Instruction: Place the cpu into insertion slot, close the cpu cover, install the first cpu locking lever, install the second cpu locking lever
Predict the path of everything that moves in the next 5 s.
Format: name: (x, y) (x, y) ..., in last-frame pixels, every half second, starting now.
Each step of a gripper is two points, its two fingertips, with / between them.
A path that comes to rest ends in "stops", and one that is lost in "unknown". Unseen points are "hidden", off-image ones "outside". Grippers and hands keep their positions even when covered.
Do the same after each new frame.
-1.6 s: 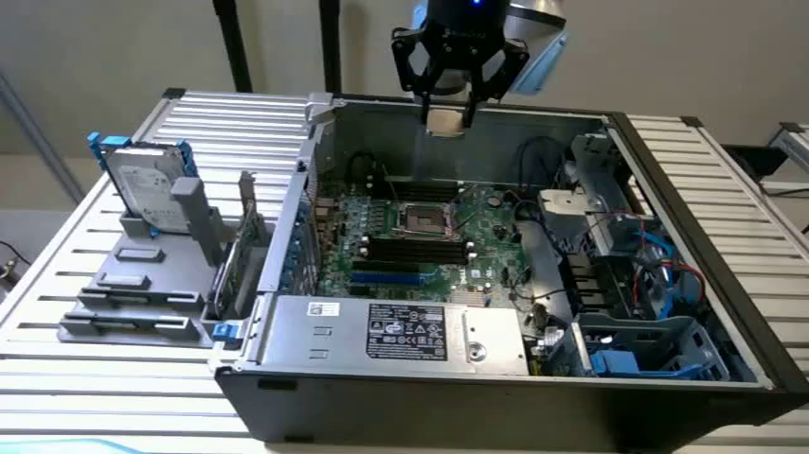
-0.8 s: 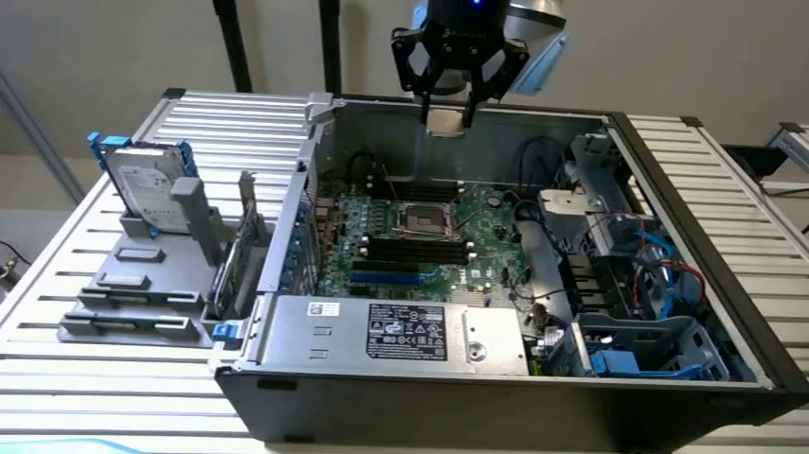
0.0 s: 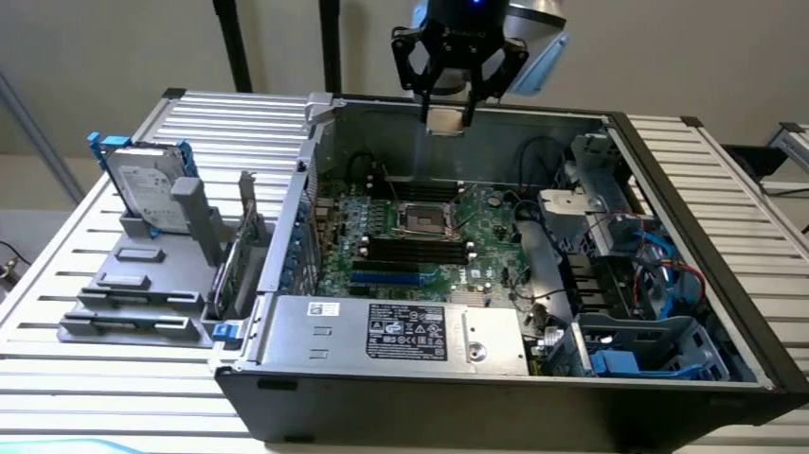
silver square CPU: (444, 121) (444, 121) (444, 120) (443, 123) (442, 127) (442, 131) (442, 134) (442, 137) (442, 141) (442, 145) (442, 148)
gripper: (463, 123)/(426, 119) (462, 119)/(426, 115) (462, 123)/(426, 118) (462, 127)/(426, 121) (462, 131)/(427, 124) (462, 136)/(428, 127) (462, 140)/(429, 130) (461, 145)/(430, 132) (461, 149)/(431, 135) (460, 153)/(432, 138) (459, 157)/(433, 142)

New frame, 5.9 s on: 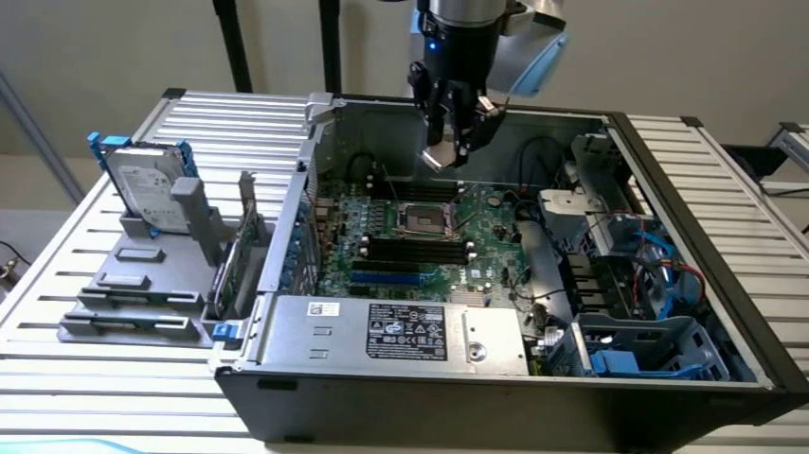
silver square CPU: (442, 155) (441, 159) (441, 162) (441, 165) (440, 168) (440, 172) (439, 175) (437, 178) (434, 180) (433, 185) (433, 189)
gripper: (458, 165)/(436, 147) (457, 169)/(437, 151) (455, 173)/(439, 154) (454, 177)/(440, 157) (452, 181)/(441, 161) (451, 185)/(442, 164) (448, 189)/(443, 168) (444, 192)/(441, 171) (437, 193)/(436, 172) (436, 197)/(434, 176) (436, 202)/(435, 181)

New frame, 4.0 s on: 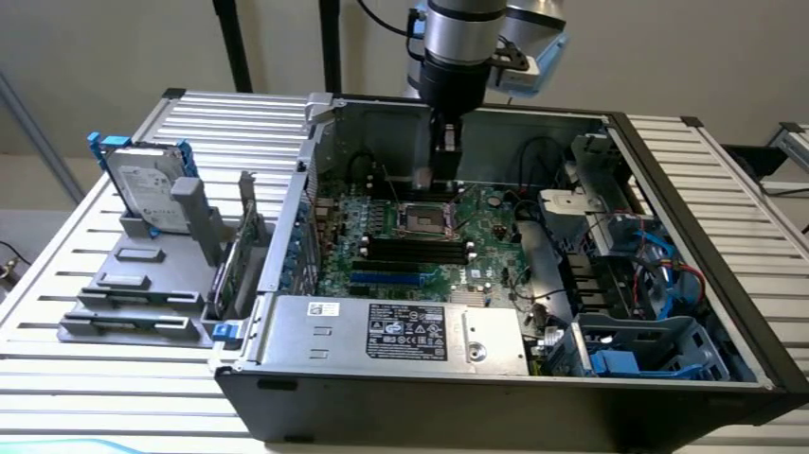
silver square CPU: (434, 180) (433, 185) (433, 189) (432, 193) (432, 195) (431, 199) (431, 203) (430, 207) (428, 210) stops
gripper: (437, 193)/(436, 172) (436, 197)/(434, 176) (436, 202)/(435, 181) (436, 207)/(434, 186) (435, 211)/(433, 190) (435, 214)/(432, 193) (434, 219)/(431, 198) (433, 224)/(431, 202) (432, 228)/(430, 206) stops

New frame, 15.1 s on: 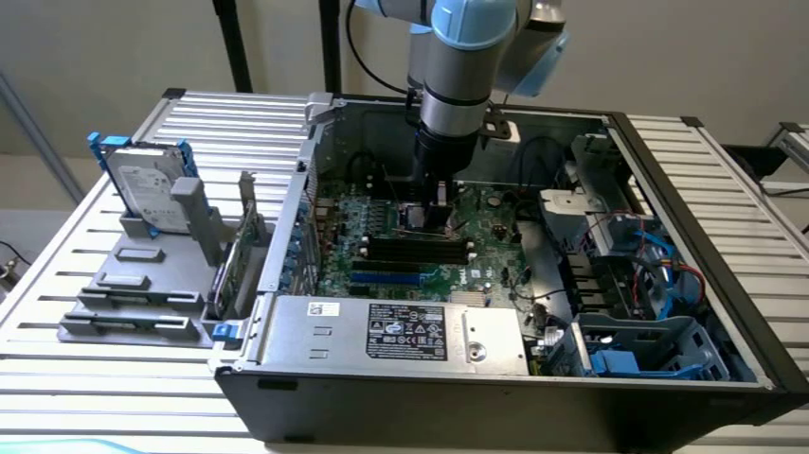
gripper: (429, 234)/(428, 213) (429, 235)/(428, 213) (429, 235)/(428, 214) (429, 235)/(428, 214) (429, 237)/(428, 211) (430, 232)/(428, 207) (430, 223)/(428, 199) (420, 218)/(419, 204) (405, 213)/(405, 210) (397, 211)/(397, 211) (396, 211)/(397, 211)

